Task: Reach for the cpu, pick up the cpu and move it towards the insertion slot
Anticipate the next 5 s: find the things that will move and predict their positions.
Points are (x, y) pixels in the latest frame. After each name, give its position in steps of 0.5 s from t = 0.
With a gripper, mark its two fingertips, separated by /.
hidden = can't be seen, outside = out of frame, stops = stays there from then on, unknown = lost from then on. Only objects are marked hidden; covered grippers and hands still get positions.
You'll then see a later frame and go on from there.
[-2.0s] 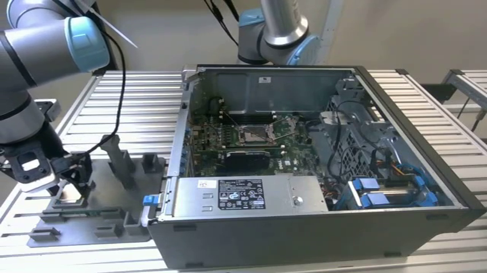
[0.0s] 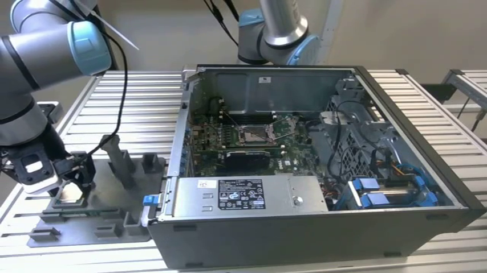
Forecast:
gripper: (90, 187)/(44, 189) (90, 186)/(45, 189) (91, 186)/(47, 188) (91, 186)/(47, 188) (92, 186)/(47, 189) (88, 187)/(52, 189) (72, 191)/(72, 191) (72, 191)/(72, 191) (72, 191)/(72, 191) (71, 190)/(71, 190) (70, 188)/(70, 188)

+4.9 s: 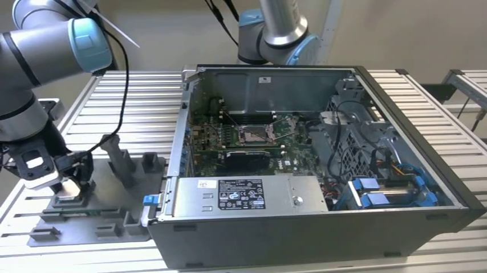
silver square CPU: (69, 190) (67, 187) (65, 184) (63, 182) (62, 180) (59, 177) (56, 173) (51, 168) (45, 161) (39, 154) (33, 147)
gripper: (70, 188)/(70, 188) (69, 186)/(69, 186) (67, 184)/(67, 184) (66, 182)/(66, 182) (64, 180)/(64, 180) (62, 177)/(62, 177) (59, 173)/(59, 173) (55, 168)/(55, 168) (50, 160)/(50, 160) (44, 152)/(44, 152) (37, 144)/(37, 144)

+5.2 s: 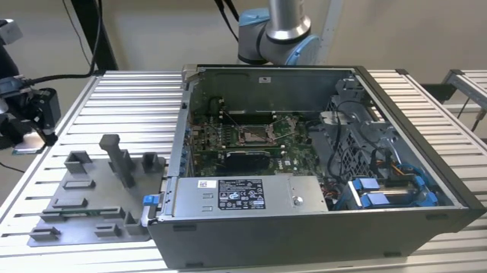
silver square CPU: (30, 143) (25, 138) (21, 134) (19, 132) (18, 131) (16, 128) (14, 125) (12, 123) (13, 123) (20, 122) (26, 122)
gripper: (35, 141)/(35, 141) (32, 136)/(32, 136) (29, 132)/(29, 132) (28, 131)/(28, 131) (28, 130)/(28, 130) (25, 127)/(25, 127) (22, 123)/(22, 123) (21, 122)/(21, 122) (23, 122)/(23, 122) (29, 122)/(29, 122) (35, 122)/(35, 122)

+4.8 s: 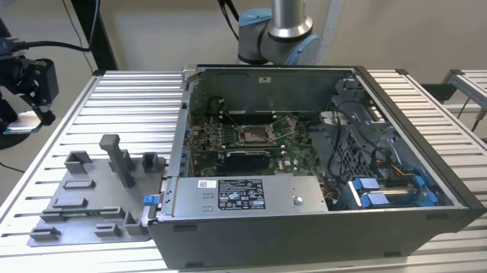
silver square CPU: (24, 122) (29, 122) (34, 122) (40, 121) (47, 121) (53, 120) (60, 120) (67, 120) (75, 119) (81, 119) (90, 119)
gripper: (32, 122)/(32, 122) (38, 122)/(38, 122) (43, 122)/(43, 122) (49, 121)/(49, 121) (55, 121)/(55, 121) (60, 121)/(60, 121) (65, 121)/(65, 121) (73, 121)/(73, 121) (82, 120)/(82, 120) (90, 120)/(90, 120) (98, 120)/(98, 120)

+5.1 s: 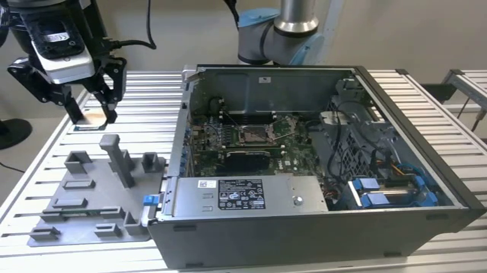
silver square CPU: (91, 119) (102, 119) (112, 118) (123, 118) (133, 118) (143, 118) (152, 117) (160, 117) (168, 117) (180, 117) (186, 116)
gripper: (100, 120)/(100, 120) (109, 120)/(109, 120) (118, 120)/(118, 120) (128, 119)/(128, 119) (137, 119)/(137, 119) (147, 119)/(147, 119) (155, 119)/(155, 119) (164, 119)/(164, 119) (173, 119)/(173, 119) (180, 118)/(180, 118) (188, 118)/(188, 118)

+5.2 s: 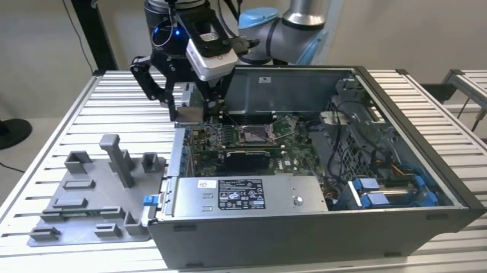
silver square CPU: (189, 116) (199, 116) (209, 115) (219, 115) (227, 115) (235, 114) (242, 113) (250, 113) (254, 110) (255, 106) (254, 102)
gripper: (191, 118)/(191, 118) (199, 118)/(199, 118) (209, 118)/(209, 118) (219, 117)/(219, 117) (228, 117)/(228, 117) (237, 117)/(237, 117) (244, 116)/(244, 116) (250, 115)/(250, 115) (253, 112)/(253, 112) (253, 108)/(253, 108) (253, 104)/(253, 104)

